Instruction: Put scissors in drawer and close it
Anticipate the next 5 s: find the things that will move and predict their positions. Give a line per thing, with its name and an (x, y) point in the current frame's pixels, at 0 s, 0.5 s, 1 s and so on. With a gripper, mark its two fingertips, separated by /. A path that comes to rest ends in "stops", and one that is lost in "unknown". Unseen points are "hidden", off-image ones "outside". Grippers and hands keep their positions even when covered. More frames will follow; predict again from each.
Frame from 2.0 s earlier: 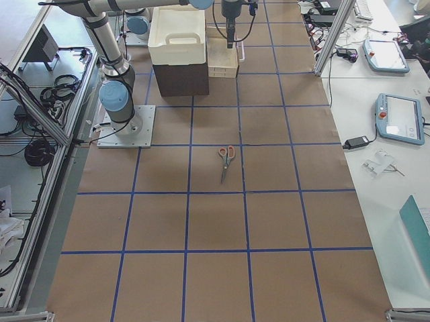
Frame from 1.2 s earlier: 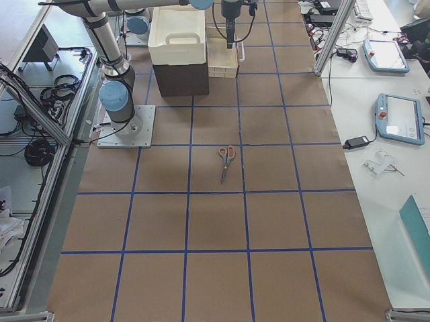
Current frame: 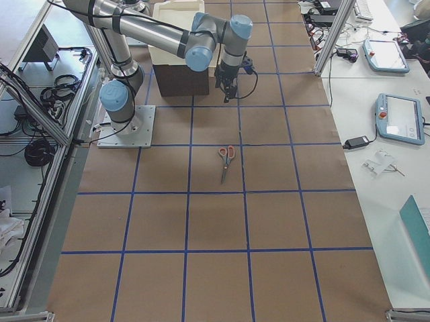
orange-handled scissors: (226, 160) (226, 160) (226, 160) (226, 160) (226, 160) (226, 161) (227, 161) (227, 162) (235, 152) (243, 142) (249, 123)
robot's right gripper: (217, 89)/(226, 103) (214, 123)/(228, 135) (216, 151)/(235, 158) (216, 160)/(235, 160) (217, 163)/(235, 161) (220, 165)/(236, 163) (223, 165)/(233, 165) (224, 166)/(232, 165) (228, 165)/(235, 165) (235, 161)/(242, 160) (249, 127)/(256, 127)

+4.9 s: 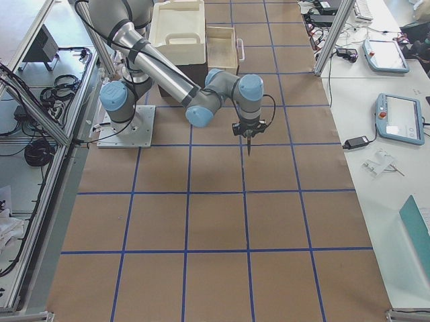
orange-handled scissors: (249, 134) (248, 88) (246, 46) (232, 31) (230, 35) (227, 40) (227, 46) (225, 50) stops
robot's right gripper: (246, 137)/(253, 137) (251, 90)/(259, 89) (242, 51)/(249, 49) (229, 38)/(236, 37) (225, 41)/(231, 40) (223, 45)/(229, 44) (222, 46)/(228, 46) (218, 44)/(234, 43) (224, 37)/(241, 37) (232, 34)/(249, 37) (234, 31)/(248, 38)

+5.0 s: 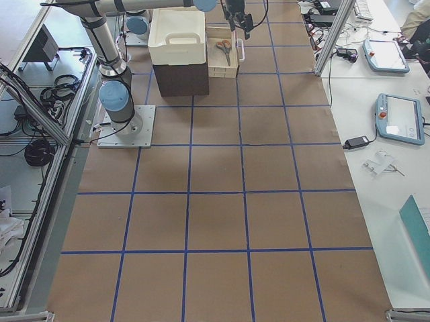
orange-handled scissors: (225, 50) (225, 50) (225, 50) (225, 50) (225, 50) (225, 50) (224, 50) (222, 49) (218, 49) (214, 49) hidden
wooden drawer with white handle: (222, 52) (222, 52) (222, 52) (222, 52) (222, 52) (222, 52) (221, 52) (219, 51) (215, 51) (211, 51) (207, 51)
robot's left gripper: outside outside/(240, 4) (245, 11)/(247, 20) (248, 30)/(252, 39) (249, 42)/(252, 52) (246, 46)/(250, 56) (242, 44)/(246, 54) (238, 42)/(242, 52) (234, 39)/(238, 50) (231, 37)/(234, 48) (226, 35)/(229, 47)
robot's right gripper: (234, 31)/(248, 38) (229, 33)/(236, 43) (226, 30)/(229, 42) (228, 29)/(231, 41) (234, 28)/(237, 40) (236, 29)/(238, 42) (233, 30)/(235, 43) stops

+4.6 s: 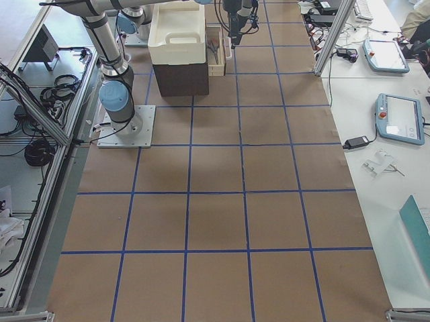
wooden drawer with white handle: (210, 51) (206, 51) (201, 51) (198, 51) (196, 51) stops
robot's left gripper: (230, 37)/(233, 48) (225, 35)/(228, 47) (221, 35)/(224, 47) (218, 34)/(221, 47) (217, 34)/(219, 46) (216, 34)/(219, 46) (215, 34)/(218, 47) (214, 34)/(217, 46) (219, 33)/(222, 45) (239, 19)/(242, 29) outside/(251, 3)

